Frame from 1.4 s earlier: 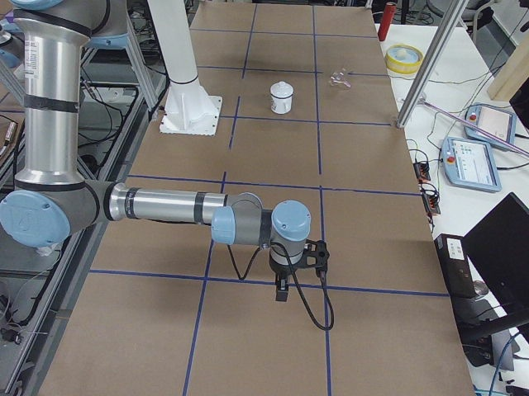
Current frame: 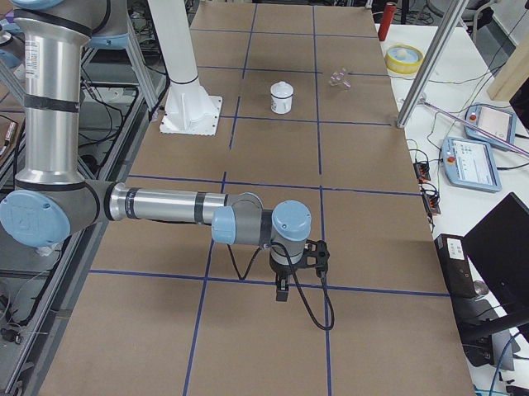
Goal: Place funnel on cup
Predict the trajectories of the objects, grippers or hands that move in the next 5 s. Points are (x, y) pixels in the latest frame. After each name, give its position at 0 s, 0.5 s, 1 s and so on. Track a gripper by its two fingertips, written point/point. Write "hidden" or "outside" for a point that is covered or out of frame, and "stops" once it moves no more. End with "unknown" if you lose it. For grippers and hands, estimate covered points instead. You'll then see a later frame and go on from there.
robot's left gripper: outside (321, 30)/(320, 34) (309, 52)/(312, 60) (289, 72)/(292, 81) (284, 78)/(287, 89) (280, 81)/(283, 92) (279, 81)/(282, 92) (279, 81)/(282, 92) (280, 84)/(281, 91) (280, 86)/(281, 90) (280, 73)/(281, 77)

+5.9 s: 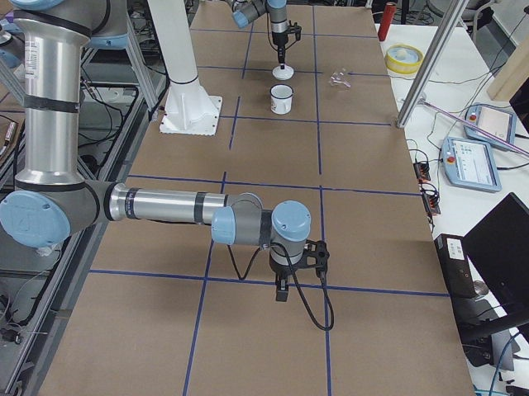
robot's left gripper: (281, 69)/(281, 72) (283, 75)/(283, 78) (283, 77)/(283, 80) (284, 78)/(283, 82) (288, 68)/(288, 76) (306, 61)/(315, 63) (316, 70)/(329, 64) (331, 72)/(344, 64) (337, 75)/(349, 68) (343, 73)/(346, 72) (344, 67)/(345, 66)

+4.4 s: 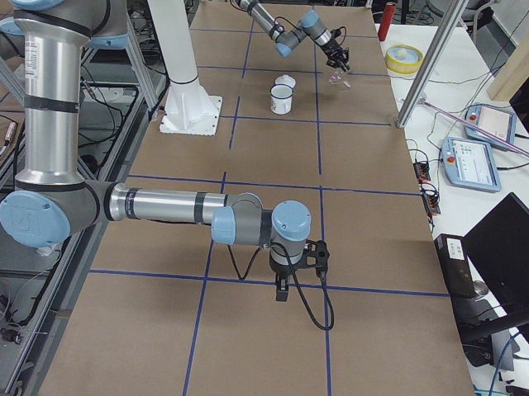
clear funnel: (339, 79) (340, 73) (322, 66) (306, 66) (293, 70) (284, 74) (280, 80) (280, 82) (279, 85) stops
robot's left gripper: (343, 74)/(346, 72) (345, 67)/(345, 67) (331, 61)/(332, 61) (303, 72)/(304, 72) (293, 74)/(294, 75) (295, 84)/(295, 84) (287, 89)/(288, 90) (281, 94)/(282, 95) (283, 95)/(283, 95) (283, 96)/(284, 97) (282, 94)/(285, 99)

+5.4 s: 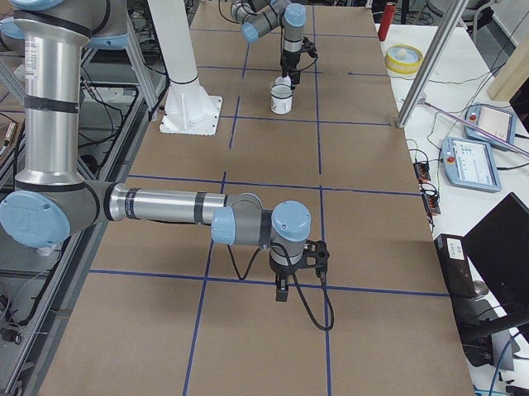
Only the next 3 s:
robot's left gripper: (283, 80)/(290, 91) (299, 45)/(301, 54) (315, 4)/(311, 13) outside outside outside/(293, 2) outside/(292, 3)

